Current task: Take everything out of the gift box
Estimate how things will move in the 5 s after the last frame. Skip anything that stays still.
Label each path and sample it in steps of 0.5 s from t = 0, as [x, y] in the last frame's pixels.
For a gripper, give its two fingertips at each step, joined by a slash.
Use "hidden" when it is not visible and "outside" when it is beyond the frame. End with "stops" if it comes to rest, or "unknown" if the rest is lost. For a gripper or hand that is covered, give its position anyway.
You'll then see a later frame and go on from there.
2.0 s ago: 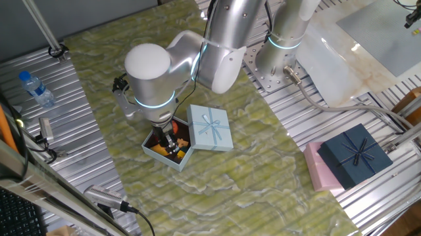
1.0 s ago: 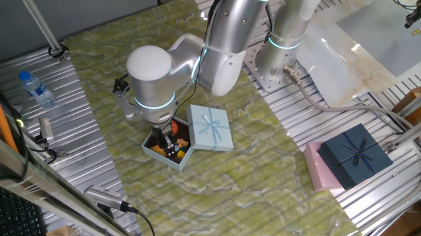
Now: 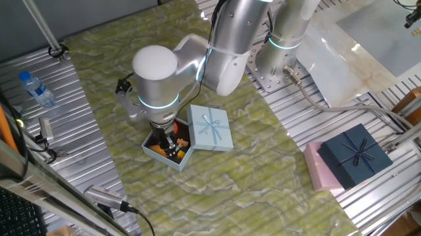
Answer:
gripper: [168, 153]/[162, 144] [170, 155]/[161, 142] [170, 157]/[160, 141] [168, 154]/[162, 144] [170, 153]/[164, 144] [171, 149]/[166, 141] [169, 143]/[168, 141] [170, 146]/[167, 142] [172, 153]/[164, 142] [174, 156]/[159, 135] [173, 159]/[158, 139]

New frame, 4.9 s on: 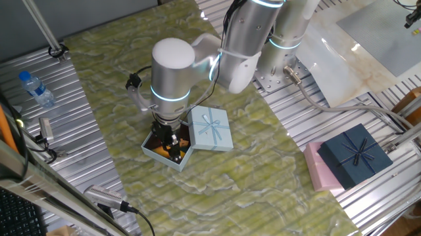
gripper: [173, 159]/[157, 138] [171, 158]/[159, 141] [169, 159]/[159, 144] [168, 158]/[160, 147] [168, 157]/[161, 148] [169, 156]/[163, 147] [170, 153]/[165, 146] [169, 147]/[168, 146] [170, 150]/[168, 147] [174, 154]/[164, 141] [173, 158]/[159, 138]

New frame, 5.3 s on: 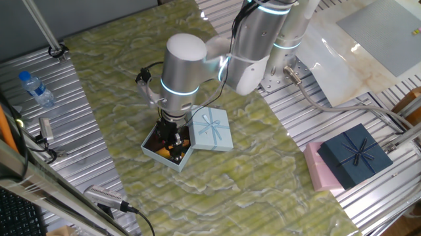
yellow toy mango: [167, 153] [167, 153] [168, 153] [168, 153] [168, 152] [167, 150] [167, 148] [168, 145] [169, 140] [169, 134] [169, 131]
gripper: [173, 160]/[161, 143] [173, 161]/[161, 145] [171, 161]/[163, 149] [171, 158]/[164, 149] [172, 156]/[165, 147] [170, 154]/[164, 145] [173, 151]/[166, 142] [173, 148]/[167, 139] [175, 142]/[168, 134] [175, 138]/[167, 130] [175, 134]/[167, 126]

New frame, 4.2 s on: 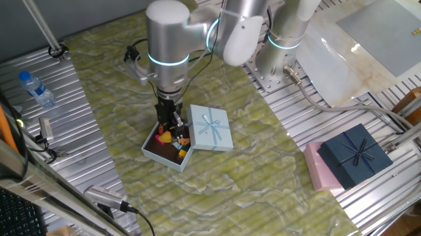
yellow toy mango: [169, 136] [169, 133] [169, 130] [168, 125] [167, 119] [164, 117] [163, 111] [161, 105] [159, 101] [154, 100] [150, 98]
gripper: [174, 140]/[167, 132] [176, 135]/[168, 127] [175, 133]/[167, 125] [174, 127]/[166, 119] [173, 122]/[164, 114] [170, 120]/[161, 112] [169, 113]/[160, 105] [166, 108]/[157, 100] [162, 103]/[153, 95] [158, 101]/[149, 94] [153, 101]/[146, 94]

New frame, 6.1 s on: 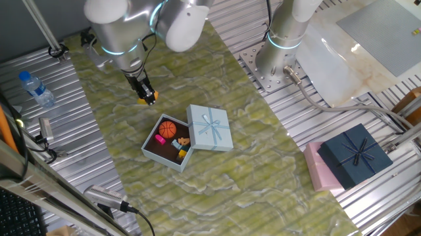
gripper: [150, 103]/[144, 95] [150, 104]/[144, 96] [151, 104]/[144, 96] [150, 104]/[144, 96] [152, 104]/[143, 94] [155, 108]/[146, 96] [157, 114]/[149, 102] [162, 123]/[154, 111] [168, 133]/[160, 120] [171, 135]/[163, 122] [173, 139]/[166, 125]

